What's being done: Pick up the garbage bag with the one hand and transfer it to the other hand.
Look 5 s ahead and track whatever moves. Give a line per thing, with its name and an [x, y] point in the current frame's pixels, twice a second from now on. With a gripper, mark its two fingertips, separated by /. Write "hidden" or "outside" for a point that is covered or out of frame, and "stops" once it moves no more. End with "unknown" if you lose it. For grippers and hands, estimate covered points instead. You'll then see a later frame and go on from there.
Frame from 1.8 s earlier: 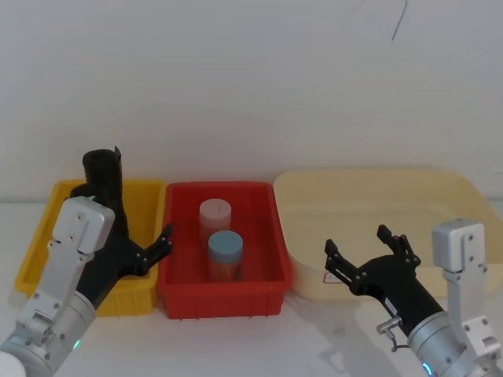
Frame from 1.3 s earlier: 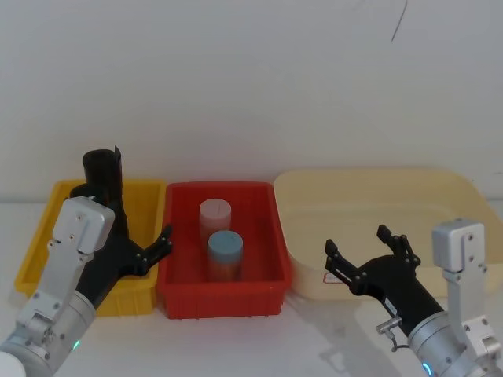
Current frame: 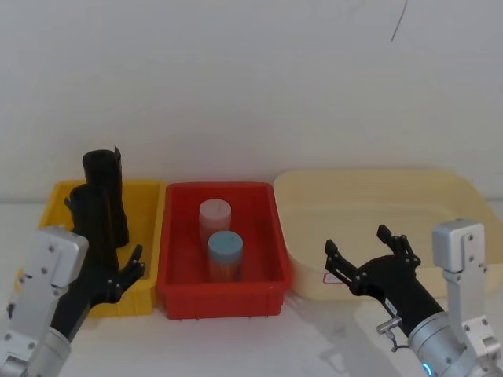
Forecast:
black garbage bag roll: [94, 232] [94, 232] [94, 232] [94, 232] [94, 232] [94, 232] [101, 230] [137, 196] [173, 163] [213, 135] [269, 134]
robot's left gripper: [85, 229]/[141, 252] [66, 228]/[125, 247] [53, 226]/[112, 238] [54, 219]/[111, 230] [62, 211]/[116, 222] [79, 204]/[122, 215] [102, 198]/[126, 205] [124, 167]/[145, 176] [166, 125]/[185, 136] [228, 101]/[244, 113] [286, 101]/[301, 113]

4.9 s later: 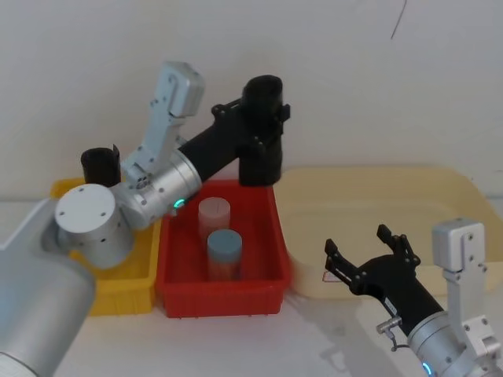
black garbage bag roll: [262, 131] [298, 144] [326, 156] [334, 162] [336, 165] [336, 167] [336, 167] [336, 166] [336, 166] [336, 166] [340, 165]
robot's left gripper: [279, 100]/[294, 112] [313, 113]/[328, 124] [343, 123]/[357, 135] [350, 130]/[365, 141] [351, 133]/[366, 144] [352, 134]/[367, 145] [352, 134]/[367, 145] [352, 134]/[367, 145] [352, 134]/[367, 145] [352, 134]/[367, 145] [345, 128]/[376, 151]
robot's right gripper: [328, 246]/[378, 231] [328, 246]/[378, 231] [328, 246]/[378, 231] [328, 241]/[379, 225] [324, 231]/[375, 215] [315, 226]/[365, 208] [307, 216]/[358, 198] [307, 203]/[358, 186] [311, 192]/[355, 178] [315, 191]/[343, 182] [314, 190]/[342, 181]

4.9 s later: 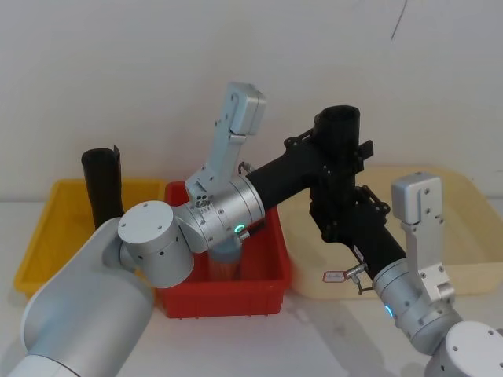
black garbage bag roll: [336, 166] [357, 163] [379, 160] [398, 173] [414, 211] [412, 222] [406, 226] stops
robot's left gripper: [347, 129]/[374, 149] [341, 126]/[380, 155] [341, 126]/[380, 155] [341, 126]/[380, 155] [341, 126]/[380, 155] [324, 125]/[365, 154] [275, 129]/[320, 156] [214, 141]/[262, 166] [152, 158]/[205, 178] [125, 166]/[181, 185] [116, 169]/[173, 187]
robot's right gripper: [314, 191]/[341, 182] [321, 185]/[349, 177] [349, 181]/[377, 176] [392, 178]/[421, 176] [415, 174]/[463, 176] [401, 178]/[455, 179] [368, 194]/[420, 189] [328, 216]/[377, 203] [282, 245]/[328, 220] [242, 266]/[287, 235] [210, 267]/[255, 235]

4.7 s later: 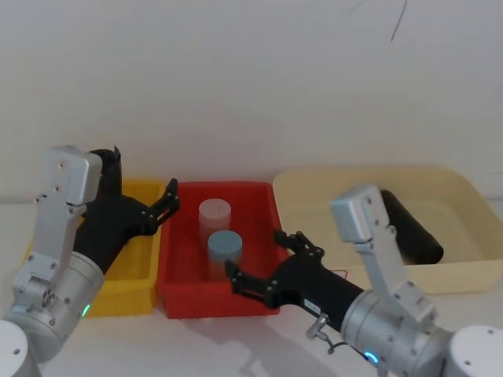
toothpick jar with blue lid: [225, 256] [225, 256] [225, 256] [225, 256] [225, 256] [225, 256] [225, 257] [223, 253] [250, 224] [284, 189] [318, 155]
robot's right gripper: [227, 269]/[272, 237] [202, 264]/[247, 231] [196, 253]/[239, 220] [197, 249]/[239, 217] [201, 254]/[241, 223] [206, 257]/[245, 228] [209, 266]/[240, 243] [209, 262]/[235, 245] [212, 220]/[240, 207] [254, 163]/[284, 154] [305, 153]/[337, 146]

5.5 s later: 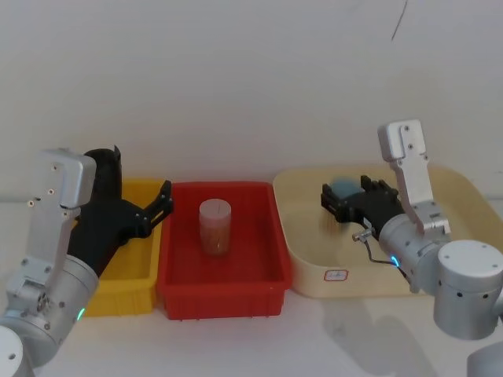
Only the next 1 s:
toothpick jar with blue lid: [340, 206] [322, 239] [322, 239]
robot's right gripper: [326, 191]/[361, 182] [330, 202]/[376, 191] [329, 190]/[376, 182]

